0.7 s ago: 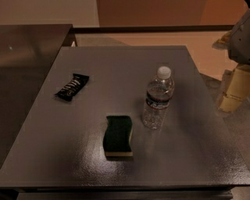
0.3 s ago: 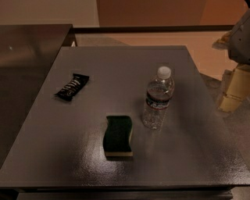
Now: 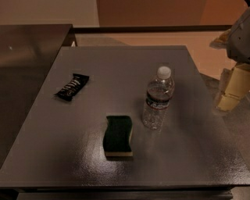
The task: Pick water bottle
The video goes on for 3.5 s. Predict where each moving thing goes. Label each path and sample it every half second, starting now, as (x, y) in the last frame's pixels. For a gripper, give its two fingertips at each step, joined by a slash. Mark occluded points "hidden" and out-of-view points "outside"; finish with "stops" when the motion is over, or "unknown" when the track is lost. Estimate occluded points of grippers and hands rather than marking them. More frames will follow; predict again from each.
clear plastic water bottle: (158, 99) (158, 99) (158, 99) (158, 99) (158, 99) (157, 98) (154, 95) (151, 79)
robot gripper: (218, 113)/(211, 45) (199, 116)/(193, 48) (183, 121)/(178, 55) (171, 125)/(166, 64) (162, 122)/(157, 70) (153, 107)/(152, 79) (148, 100)/(149, 81) (146, 84)/(147, 66)

